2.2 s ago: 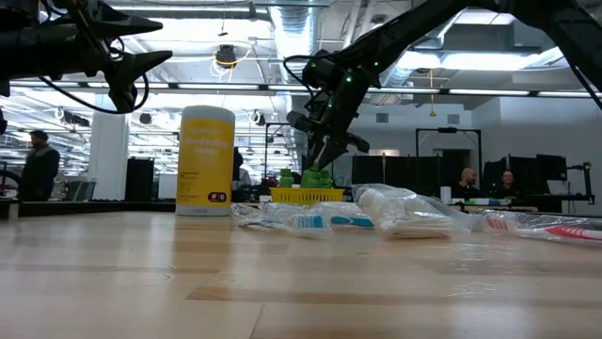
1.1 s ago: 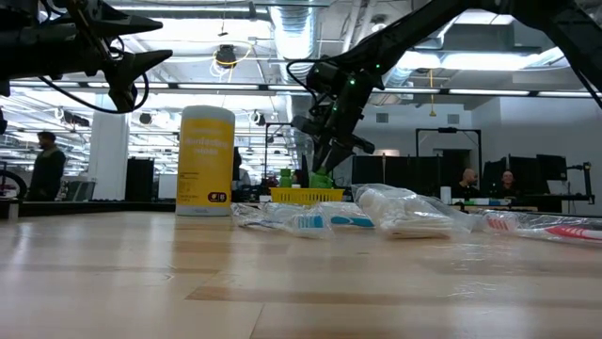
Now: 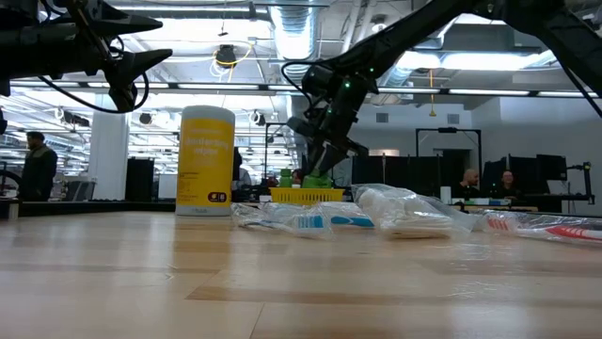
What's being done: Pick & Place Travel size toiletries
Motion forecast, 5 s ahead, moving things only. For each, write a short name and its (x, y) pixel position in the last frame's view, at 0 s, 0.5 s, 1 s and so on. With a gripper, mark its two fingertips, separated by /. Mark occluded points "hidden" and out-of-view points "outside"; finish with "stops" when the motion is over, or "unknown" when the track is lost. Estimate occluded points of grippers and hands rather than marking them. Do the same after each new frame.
wrapped red toothbrush: (547, 228) (547, 228) (547, 228) (547, 228) (547, 228) (547, 228) (542, 214) (528, 180) hidden hidden hidden
robot's right gripper: (307, 171)/(315, 174) (304, 169)/(315, 173) (299, 167)/(315, 172) (298, 124)/(311, 129) (389, 78)/(400, 87) (486, 151)/(502, 159) (542, 250)/(552, 249) (518, 214)/(519, 214) outside/(600, 38) outside outside

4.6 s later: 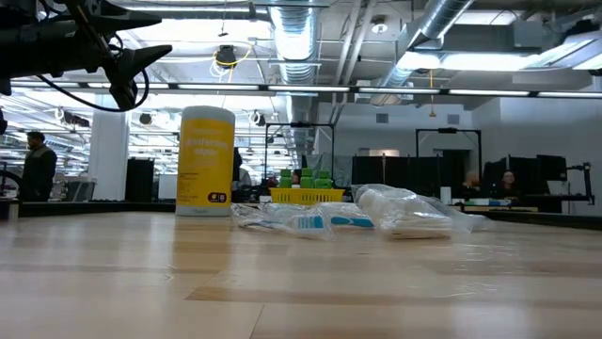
wrapped teal toothbrush: (423, 207) (423, 207) (423, 207) (423, 207) (423, 207) (423, 207) (422, 208) (420, 209) (421, 159) (422, 109) hidden
robot's right gripper: outside outside outside outside outside (476, 89)/(443, 102) (459, 202)/(428, 202) (447, 244)/(425, 239) (432, 224)/(429, 223) (414, 113)/(413, 113) outside

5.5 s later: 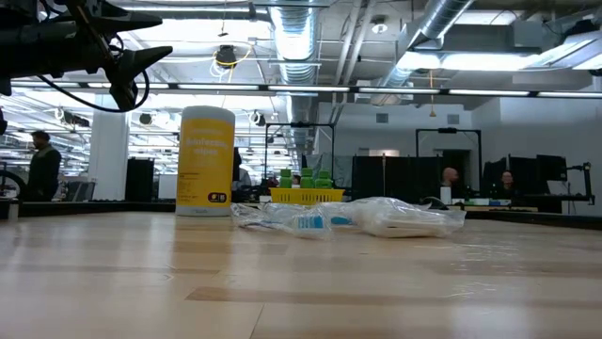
wrapped blue toothbrush: (322, 216) (322, 216) (322, 216) (322, 216) (322, 216) (322, 216) (327, 192) (340, 132) (353, 72) hidden hidden
robot's right gripper: outside outside outside outside (484, 26)/(444, 55) (320, 117)/(301, 122) (322, 234)/(299, 229) (295, 231)/(293, 231) (300, 122)/(299, 123) outside outside

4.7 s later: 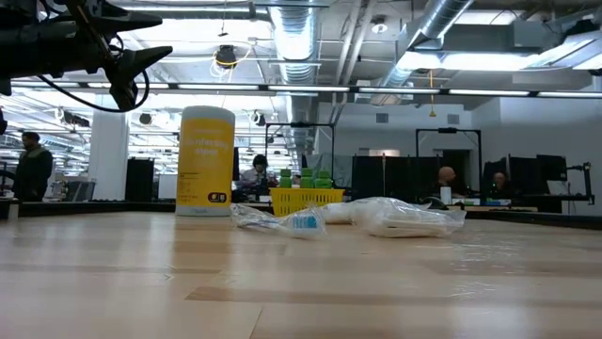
wrapped blue toothbrush: (279, 221) (279, 221) (279, 221) (279, 221) (279, 221) (279, 221) (279, 221) (282, 221) (285, 221) (293, 175) (301, 106)
robot's right gripper: outside outside outside outside outside outside (372, 11)/(370, 47) (264, 143)/(287, 150) (279, 241)/(300, 237) (303, 233)/(304, 233) outside

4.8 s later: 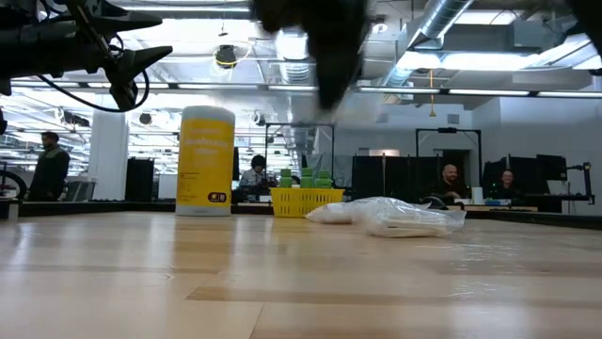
robot's left gripper: (171, 48)/(162, 23) (171, 48)/(162, 23) (171, 48)/(162, 23) (171, 48)/(162, 23) (171, 45)/(161, 20) (171, 43)/(162, 18) (169, 31)/(158, 5) (167, 21)/outside stops
robot's right gripper: (322, 117)/(323, 118) outside outside outside outside outside outside outside/(550, 20) (410, 135)/(423, 144) (411, 203)/(423, 208) (414, 225)/(423, 229)

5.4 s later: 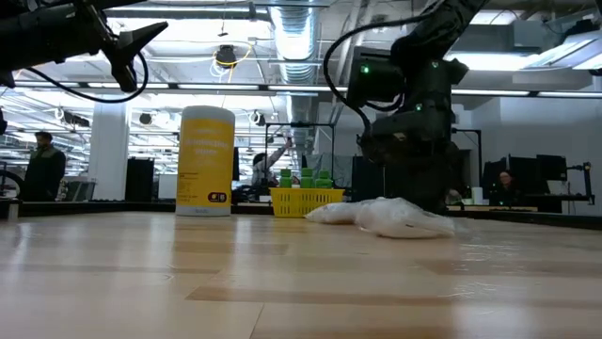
clear bag of cotton swabs: (409, 219) (360, 162) (345, 137) (340, 123) (326, 119) (319, 114) (312, 110) hidden hidden hidden hidden
robot's left gripper: (168, 23)/outside (204, 38)/outside (272, 43)/(256, 1) (303, 72)/(286, 34) (317, 82)/(298, 42) (314, 74)/(306, 57) (308, 62)/(308, 62) outside outside outside outside
robot's right gripper: (420, 228)/(420, 228) (361, 134)/(361, 134) (346, 102)/(346, 102) (342, 89)/(342, 89) (331, 80)/(331, 80) (327, 77)/(327, 77) (324, 73)/(324, 73) (350, 20)/(350, 43) (353, 32)/(353, 51) (350, 38)/(352, 61) (358, 98)/(373, 111)

